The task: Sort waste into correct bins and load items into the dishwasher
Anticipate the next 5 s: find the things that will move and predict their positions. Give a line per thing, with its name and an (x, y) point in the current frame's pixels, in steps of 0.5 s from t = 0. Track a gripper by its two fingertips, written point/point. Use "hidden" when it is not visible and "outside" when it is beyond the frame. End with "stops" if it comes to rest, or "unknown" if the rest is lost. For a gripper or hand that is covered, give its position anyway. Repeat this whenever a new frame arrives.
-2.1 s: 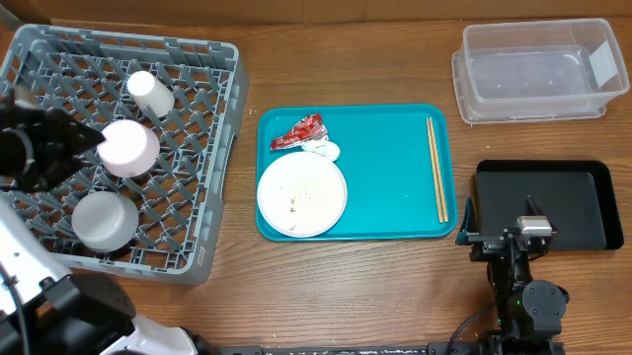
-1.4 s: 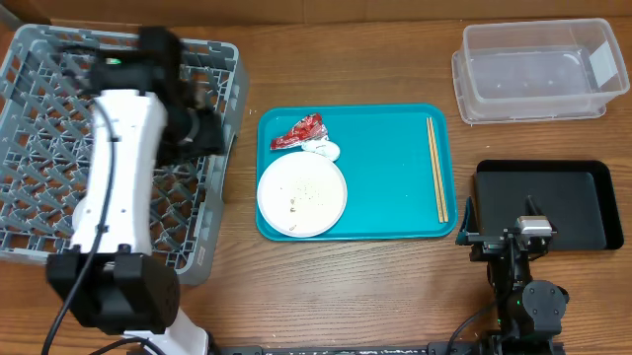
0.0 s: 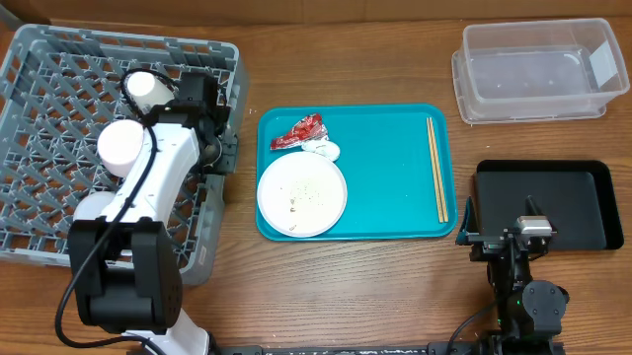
robot's left gripper: (216, 164)/(223, 164) (222, 147)/(226, 147) (221, 153)/(238, 152) (227, 105)/(245, 102) (310, 111)/(340, 112) (381, 128)/(431, 143) (389, 137)/(436, 144) (403, 129)/(438, 130) (407, 140)/(436, 141) (406, 147)/(433, 148) (409, 149)/(435, 150)

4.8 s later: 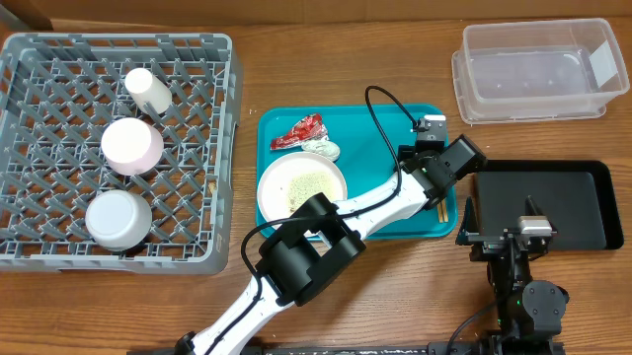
wooden chopstick: (434, 171) (434, 171) (434, 171) (432, 171) (428, 171) (425, 172) (423, 172) (420, 173) (412, 175) (386, 169) hidden
robot's left gripper: (408, 149)/(435, 150) (408, 153)/(433, 154) (410, 155)/(435, 155) (411, 155)/(432, 155) (408, 156)/(428, 156) (409, 155)/(423, 156) (420, 163)/(430, 163) (411, 164)/(421, 165) (413, 166)/(414, 166) (387, 165)/(387, 165) (281, 101)/(281, 101)

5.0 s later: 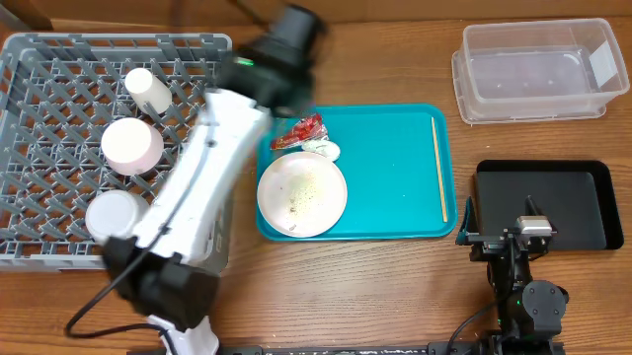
wooden chopstick: hidden (217, 122) (202, 133) (207, 157) stops
wooden chopstick: (438, 170) (438, 170) (438, 170) (438, 170) (438, 170) (438, 170) (438, 170) (438, 170) (432, 171) (425, 173) (410, 169)
robot's left gripper: (281, 101)/(281, 101) (217, 119)/(217, 119) (206, 131)/(207, 131) (187, 128)/(231, 126) (233, 89)/(267, 73) (346, 137)/(397, 132) (384, 144)/(431, 139) (398, 145)/(443, 151) (396, 148)/(440, 154) (400, 152)/(434, 157) (419, 161)/(420, 161)

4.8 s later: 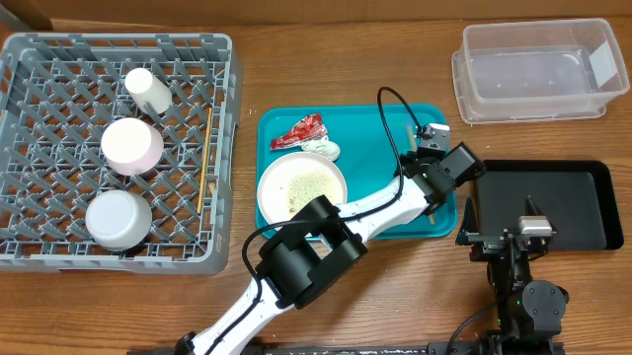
wooden chopstick: (205, 160) (205, 160) (205, 160) (205, 160) (205, 160) (203, 168) (200, 176) stops
wooden chopstick: (421, 174) (393, 162) (309, 127) (231, 105) (202, 107) (199, 111) (205, 117) (210, 125) (216, 146) stops
robot's left gripper: (415, 158)/(422, 160) (406, 160)/(406, 160) (317, 94)/(318, 94) (231, 99)/(231, 100) (194, 109)/(194, 109) (202, 108)/(202, 108) (213, 103)/(213, 103) (220, 114)/(220, 114) (199, 111)/(240, 117) (218, 127)/(250, 132) (220, 137)/(250, 143)

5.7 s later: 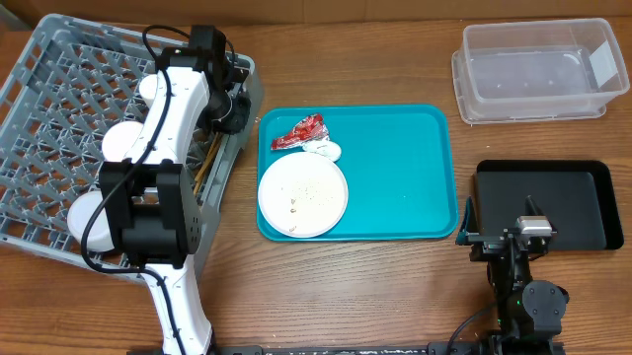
wooden chopstick: (202, 173) (210, 163) (210, 155) stops
wooden chopstick: (218, 138) (221, 118) (218, 122) (218, 122) (218, 122) hidden hidden (218, 122) stops
robot's left gripper: (236, 127)/(238, 128) (235, 103)/(236, 103) (230, 97)/(235, 96) (207, 100)/(248, 88) (187, 109)/(240, 91) (237, 155)/(288, 144) (320, 169)/(360, 166) (326, 176)/(367, 175) (302, 126)/(345, 121) (301, 134)/(343, 130) (187, 134)/(237, 114)

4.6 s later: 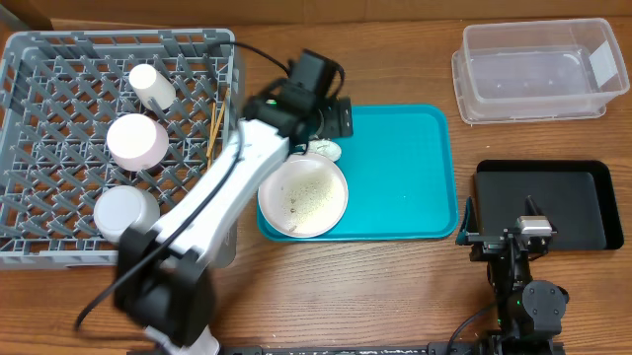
robot's left gripper: (294, 120)/(341, 114) (161, 150)/(210, 125) (100, 189)/(143, 150) (79, 211)/(105, 161) stops
robot's right gripper: (469, 199)/(525, 198) (469, 199)/(525, 198) (465, 198)/(522, 194) (413, 292)/(443, 230) (430, 264)/(460, 204) (387, 164)/(408, 127) (266, 245)/(281, 200) (242, 238)/(271, 204) (239, 215)/(276, 189) (251, 212)/(276, 195) (266, 218)/(281, 208)

